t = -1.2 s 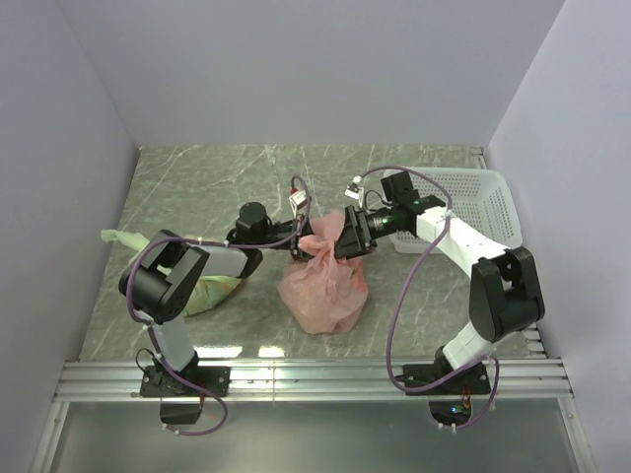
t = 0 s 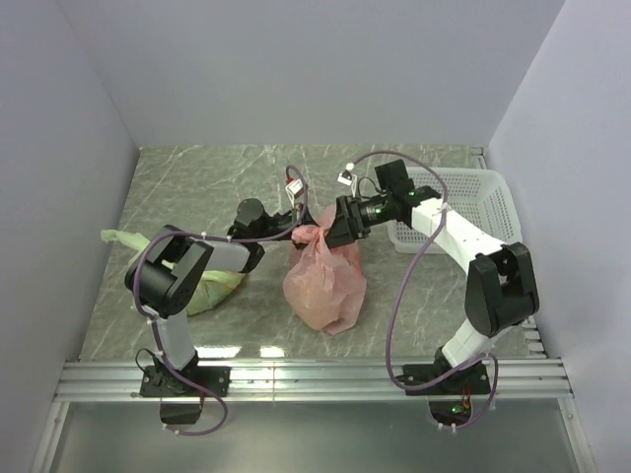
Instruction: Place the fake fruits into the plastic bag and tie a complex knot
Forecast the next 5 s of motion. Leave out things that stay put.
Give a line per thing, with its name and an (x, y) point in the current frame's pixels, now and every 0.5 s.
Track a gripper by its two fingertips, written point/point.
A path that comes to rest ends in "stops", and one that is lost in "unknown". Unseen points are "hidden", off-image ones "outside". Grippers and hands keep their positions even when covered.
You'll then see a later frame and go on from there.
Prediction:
pink plastic bag with fruits: (325, 275) (328, 275) (330, 275) (331, 276) (332, 276) (332, 276) (333, 276) (330, 271) (324, 262) stops
robot's left gripper: (339, 244)/(339, 244) (345, 248)/(345, 248) (349, 249)/(349, 249) (348, 251)/(348, 251) (289, 218)/(297, 227) (303, 237)/(307, 265) (316, 229)/(319, 245) (291, 233)/(292, 234) (260, 224)/(260, 224) (249, 234)/(249, 234) (253, 231)/(264, 253)
robot's right gripper: (321, 247)/(331, 243) (349, 244)/(354, 245) (350, 245)/(354, 247) (350, 251)/(350, 251) (352, 249)/(352, 249) (353, 250)/(353, 250) (352, 249)/(352, 249) (364, 248)/(364, 248) (389, 244)/(389, 244) (379, 252)/(379, 252) (361, 253)/(373, 241)

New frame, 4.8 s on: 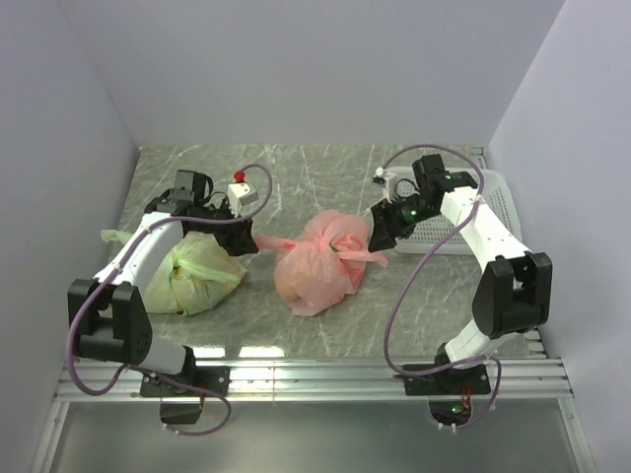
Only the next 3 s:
pink plastic bag with fruits: (319, 262) (320, 262) (320, 259) (316, 254) (309, 253) stops
robot's left gripper: (248, 234)/(258, 250) (262, 225)/(271, 252) (276, 242)/(276, 243) (253, 233)/(253, 233) (249, 242)/(249, 242) (215, 209)/(236, 224) (193, 159)/(224, 168)
robot's right gripper: (368, 250)/(380, 241) (363, 266)/(373, 254) (371, 258)/(371, 258) (366, 244)/(366, 244) (361, 248)/(361, 248) (366, 252)/(383, 239) (390, 194)/(414, 187)

